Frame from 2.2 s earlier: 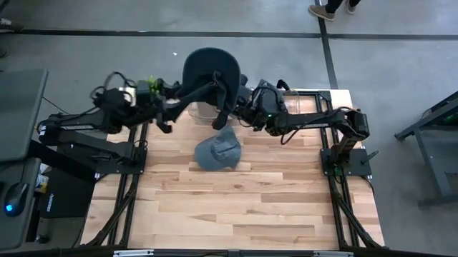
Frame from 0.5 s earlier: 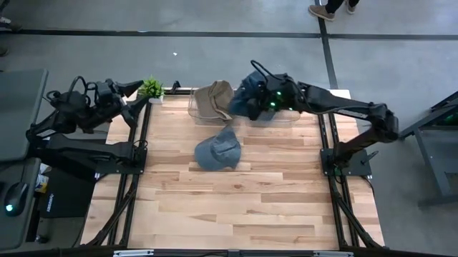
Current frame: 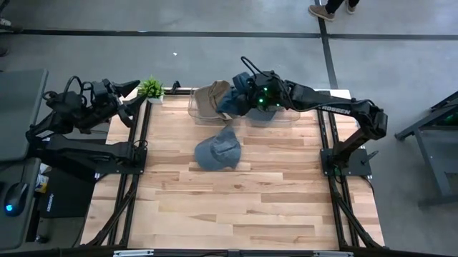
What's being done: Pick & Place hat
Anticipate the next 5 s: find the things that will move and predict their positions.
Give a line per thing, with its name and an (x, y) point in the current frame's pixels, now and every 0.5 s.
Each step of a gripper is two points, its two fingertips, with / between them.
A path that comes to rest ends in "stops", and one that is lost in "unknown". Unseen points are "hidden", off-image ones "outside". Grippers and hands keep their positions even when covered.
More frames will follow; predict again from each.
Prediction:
dark blue cap: (238, 96) (253, 95) (262, 98) (269, 94) (265, 91) (265, 96) (267, 100) (270, 99) stops
robot's left gripper: (141, 83)/(148, 94) (143, 86)/(149, 97) (146, 89)/(151, 101) (146, 89)/(151, 100) (147, 89)/(151, 100) (146, 88)/(151, 98) (146, 88)/(151, 98) (147, 90)/(151, 99) stops
robot's right gripper: (233, 99)/(233, 99) (251, 98)/(251, 98) (258, 101)/(258, 101) (266, 96)/(266, 96) (263, 93)/(263, 93) (263, 99)/(263, 99) (270, 102)/(270, 102) (276, 102)/(276, 102) (284, 98)/(285, 98) (282, 97)/(286, 94) (285, 93)/(291, 88)

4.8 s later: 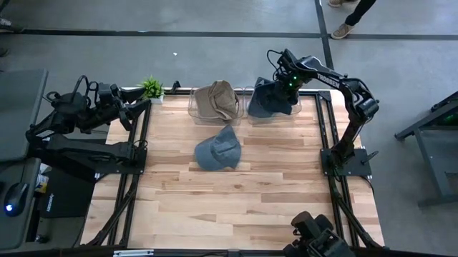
light blue cap: (219, 150) (219, 150) (219, 150) (219, 150) (219, 150) (219, 150) (219, 150) (219, 150) (225, 150) (230, 153) (230, 144)
robot's left gripper: (147, 90)/(152, 100) (149, 93)/(153, 103) (150, 95)/(154, 105) (159, 106)/(163, 117) (174, 123)/(179, 133) (182, 144)/(190, 147) (191, 155)/(199, 153) (202, 158)/(209, 155) (210, 154)/(210, 154) (218, 154)/(218, 154) (215, 155)/(215, 155)
robot's right gripper: (282, 97)/(288, 92) (286, 90)/(292, 85) (289, 86)/(294, 79) (266, 92)/(269, 85) (251, 125)/(254, 118) (249, 151)/(251, 144) (249, 153)/(251, 145) (250, 152)/(252, 145) (252, 149)/(254, 142) (258, 146)/(259, 139) (264, 146)/(263, 138)

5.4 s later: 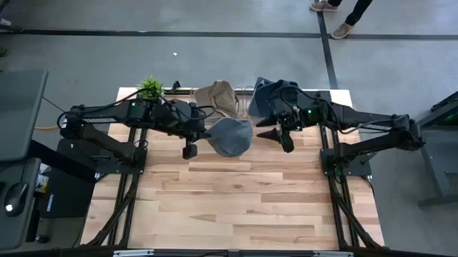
light blue cap: (230, 136) (235, 136) (238, 133) (238, 133) (238, 133) (238, 120) (256, 91) (282, 61) (276, 86) (273, 91) (273, 91)
robot's left gripper: (210, 135)/(210, 135) (214, 136)/(214, 136) (217, 133)/(217, 133) (218, 131)/(218, 131) (217, 131)/(217, 131) (208, 121)/(208, 132) (182, 105)/(186, 120) (186, 117)/(190, 130) (181, 123)/(185, 134) (177, 121)/(182, 132) (177, 121)/(181, 132)
robot's right gripper: (257, 136)/(256, 128) (252, 125)/(251, 115) (243, 134)/(240, 125) (242, 137)/(239, 129) (240, 133)/(240, 133) (241, 126)/(241, 126) (256, 99)/(256, 99) (274, 77)/(274, 77) (273, 97)/(273, 97) (272, 109)/(272, 107) (270, 117)/(272, 110)

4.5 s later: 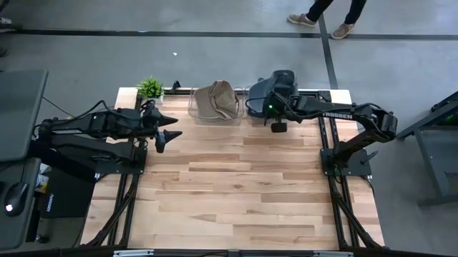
light blue cap: (273, 91) (273, 91) (273, 92) (274, 95) (274, 97) stops
robot's left gripper: (177, 121)/(182, 132) (177, 121)/(181, 132) (176, 122)/(180, 133) (177, 125)/(180, 136) (177, 127)/(180, 138) (177, 128)/(180, 138) (177, 128)/(180, 138) (176, 127)/(179, 137) (159, 117)/(162, 127) (164, 126)/(166, 134) (172, 126)/(173, 133)
robot's right gripper: (272, 109)/(272, 107) (270, 117)/(272, 110) (269, 105)/(272, 99) (266, 105)/(270, 99) (264, 102)/(264, 102) (264, 107)/(264, 107) (263, 103)/(263, 103) (262, 93)/(262, 93) (268, 106)/(268, 106) (274, 126)/(274, 126) (289, 128)/(289, 128)

